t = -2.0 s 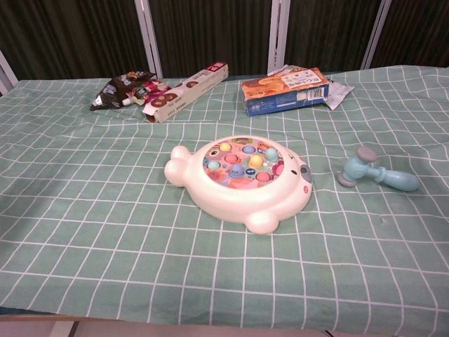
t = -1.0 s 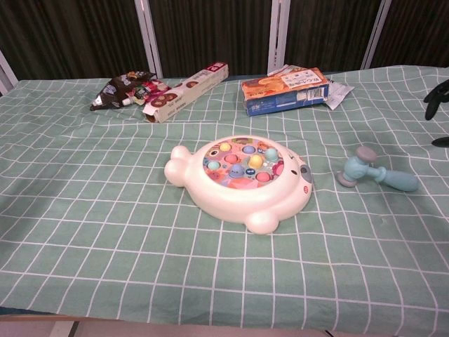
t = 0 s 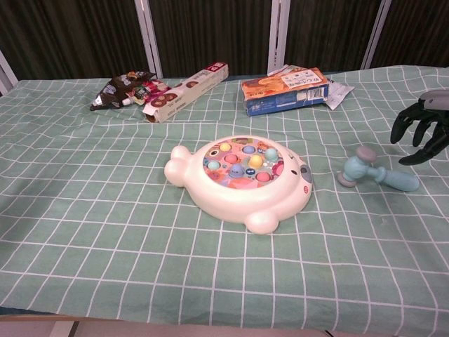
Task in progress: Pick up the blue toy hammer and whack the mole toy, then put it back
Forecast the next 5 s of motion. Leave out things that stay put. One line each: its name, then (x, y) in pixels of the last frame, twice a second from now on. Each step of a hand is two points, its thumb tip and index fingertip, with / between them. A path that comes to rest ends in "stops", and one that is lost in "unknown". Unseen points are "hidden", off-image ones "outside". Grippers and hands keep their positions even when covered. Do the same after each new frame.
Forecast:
five-fingered robot hand: (400, 162)/(393, 142) (394, 165)/(388, 149) (385, 168)/(378, 155) (379, 169)/(374, 158) (378, 172)/(373, 161) (374, 175)/(370, 163) (373, 173)/(370, 163) (371, 175)/(369, 163) (370, 176)/(368, 163) (368, 173)/(368, 162) (367, 173)/(370, 165)

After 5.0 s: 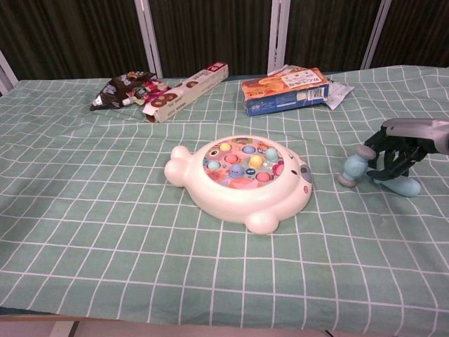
blue toy hammer: (377, 175) (374, 173) (371, 167) (377, 144) (355, 115) (313, 107) (290, 121) (281, 136) (274, 144) (271, 150) (273, 151)
five-fingered robot hand: (367, 173)/(370, 165) (364, 172)/(369, 164) (361, 165)/(367, 157) (367, 143)/(373, 135) (346, 114)/(352, 105) (301, 106)/(306, 96) (276, 121)/(277, 110) (267, 136)/(266, 124) (258, 145)/(257, 133) (255, 152)/(255, 140) (257, 152)/(257, 140)

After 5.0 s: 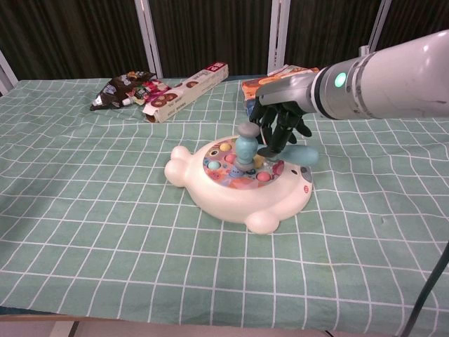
blue toy hammer: (273, 151) (281, 146) (287, 143) (296, 132) (301, 138) (302, 136) (354, 125) (396, 159) (402, 170) (398, 172) (399, 173)
five-fingered robot hand: (257, 152)/(257, 140) (266, 147)/(265, 136) (272, 144)/(272, 132) (281, 133)/(281, 121) (287, 139)/(287, 127) (288, 135)/(288, 124) (338, 126)/(342, 114) (380, 160)/(383, 149) (388, 172)/(391, 161) (385, 174)/(387, 162) (386, 175)/(389, 164)

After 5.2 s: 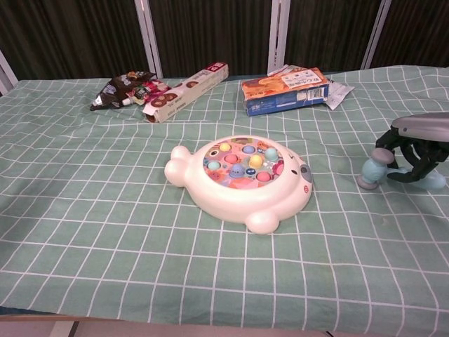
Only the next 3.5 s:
five-fingered robot hand: (387, 176)/(389, 164) (391, 176)/(387, 162) (394, 175)/(387, 160) (397, 173)/(389, 159) (399, 168)/(390, 159) (411, 154)/(398, 152) (427, 138)/(410, 141) outside

